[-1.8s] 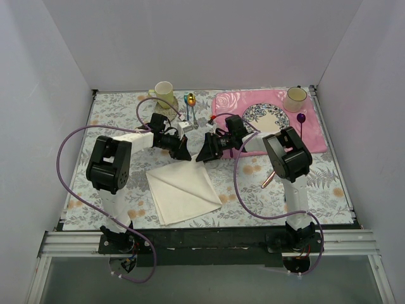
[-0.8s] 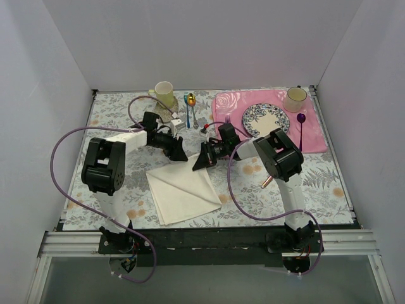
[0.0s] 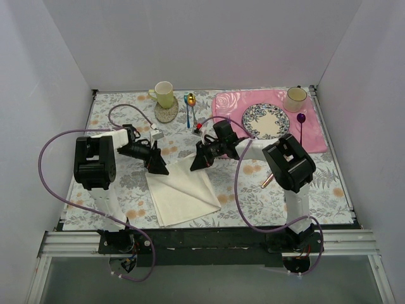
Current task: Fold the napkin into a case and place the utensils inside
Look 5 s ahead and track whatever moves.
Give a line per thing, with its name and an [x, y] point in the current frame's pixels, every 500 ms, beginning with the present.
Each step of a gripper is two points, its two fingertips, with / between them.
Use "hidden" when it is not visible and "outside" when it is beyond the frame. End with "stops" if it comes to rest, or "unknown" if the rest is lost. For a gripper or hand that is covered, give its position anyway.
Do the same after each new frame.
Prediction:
white cloth napkin: [182, 191] [186, 185] [188, 186] [189, 187] [191, 188] [191, 187] [192, 179] [187, 146] [182, 126] [181, 134] [183, 151]
robot's left gripper: [165, 165]/[169, 173] [164, 168]/[166, 174] [165, 175]/[166, 177] [164, 171]/[165, 176] [169, 171]/[169, 178] [169, 178]/[168, 182] [166, 169]/[166, 170] [159, 128]/[159, 129] [152, 99]/[153, 100] [152, 133]/[153, 135] [154, 155]/[154, 156]
robot's right gripper: [190, 169]/[190, 169] [190, 163]/[190, 163] [190, 164]/[190, 164] [192, 168]/[192, 168] [192, 168]/[192, 168] [193, 169]/[193, 169] [195, 159]/[195, 159] [196, 125]/[196, 125] [189, 106]/[189, 106] [189, 140]/[189, 140] [189, 162]/[189, 162]

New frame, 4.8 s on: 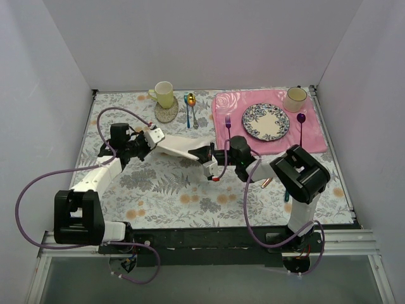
white cloth napkin: [183, 146] [182, 157] [182, 169] [181, 177] [180, 180] stops
robot's left gripper: [153, 145]/[154, 147] [154, 167]/[154, 168] [153, 182]/[154, 184] [147, 189]/[150, 201] [149, 180]/[152, 192] [155, 191]/[157, 198] [154, 192]/[156, 197] [160, 178]/[163, 189] [192, 172]/[195, 181] [197, 180]/[200, 188] [196, 185]/[197, 191]
robot's right gripper: [188, 152]/[188, 152] [189, 172]/[189, 172] [190, 187]/[190, 187] [195, 199]/[195, 199] [195, 201]/[195, 201] [196, 201]/[193, 198] [208, 209]/[195, 193] [213, 170]/[214, 163] [215, 163]/[219, 162] [206, 162]/[216, 164] [206, 161]/[211, 163]

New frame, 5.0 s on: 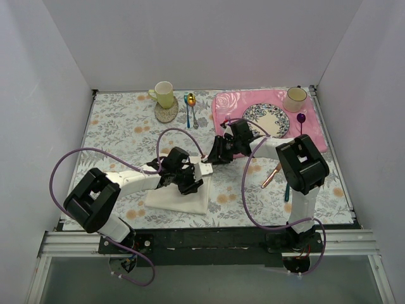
robot's left gripper: [196, 185]/[197, 191] [196, 187]/[197, 194] [185, 165]/[191, 172] [177, 162]/[184, 159] [167, 167]/[172, 162] [168, 166]/[173, 160] [167, 176]/[173, 166] stops
robot's right gripper: [206, 161]/[211, 163] [206, 161]/[211, 161] [201, 148]/[212, 146] [188, 175]/[197, 180] [189, 170]/[196, 176] [180, 172]/[185, 172] [186, 185]/[193, 191] [183, 187]/[188, 190] [189, 198]/[194, 203] [190, 185]/[196, 188] [184, 172]/[190, 175]

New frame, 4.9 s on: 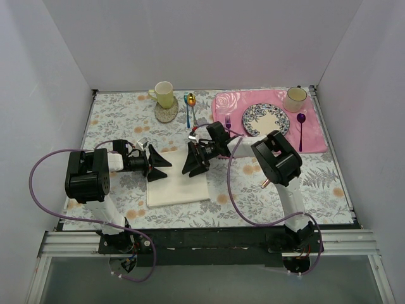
robot's left gripper: [166, 176]/[171, 165] [166, 176]/[171, 165] [166, 176]/[171, 166] [166, 176]/[171, 166] [165, 158]/[171, 151] [163, 161]/[169, 153] [162, 160]/[168, 150] [169, 175]/[175, 163] [168, 175]/[174, 163] [164, 161]/[172, 154] [169, 157]/[178, 162]
robot's right gripper: [183, 172]/[189, 175] [193, 170]/[199, 174] [181, 151]/[187, 157] [192, 154]/[198, 159] [186, 152]/[191, 156] [188, 156]/[193, 159] [177, 171]/[182, 174] [179, 180]/[184, 186] [187, 178]/[190, 186] [181, 157]/[183, 160] [196, 143]/[202, 142]

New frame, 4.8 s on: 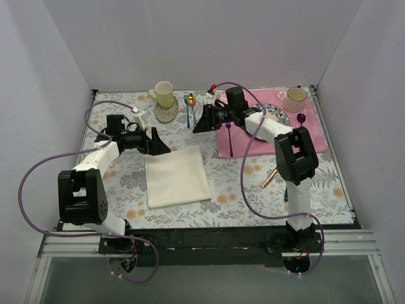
robot's left gripper: [160, 147]/[171, 150] [170, 169]/[176, 173] [168, 171]/[174, 175] [168, 170]/[173, 175] [165, 169]/[171, 173] [183, 167]/[186, 174] [192, 169]/[194, 173] [199, 170]/[200, 173] [202, 171]/[203, 172] [202, 170]/[203, 172] [200, 174]/[201, 175]
robot's right gripper: [192, 132]/[197, 131] [195, 147]/[202, 147] [196, 152]/[199, 152] [199, 157]/[199, 157] [196, 156]/[196, 156] [196, 157]/[196, 157] [199, 159]/[199, 159] stops

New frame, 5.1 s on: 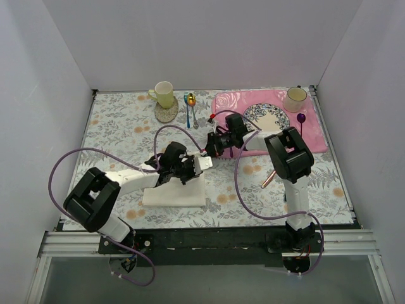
robot's left gripper: [199, 174]/[199, 176] [201, 168]/[202, 169] [201, 170]/[202, 172] [201, 170]/[202, 171] [201, 170]/[202, 171] [201, 170]/[202, 171] [202, 170]/[202, 171] [202, 170]/[202, 171] [202, 170]/[202, 171] [198, 170]/[198, 172] [181, 188]/[181, 189]
robot's right gripper: [200, 159]/[200, 159] [201, 161]/[201, 161] [199, 158]/[202, 158] [198, 155]/[202, 155] [200, 152]/[206, 152] [200, 152]/[206, 152] [201, 152]/[202, 152] [198, 153]/[198, 153] [197, 161]/[197, 161] [198, 165]/[198, 165] [197, 164]/[197, 164]

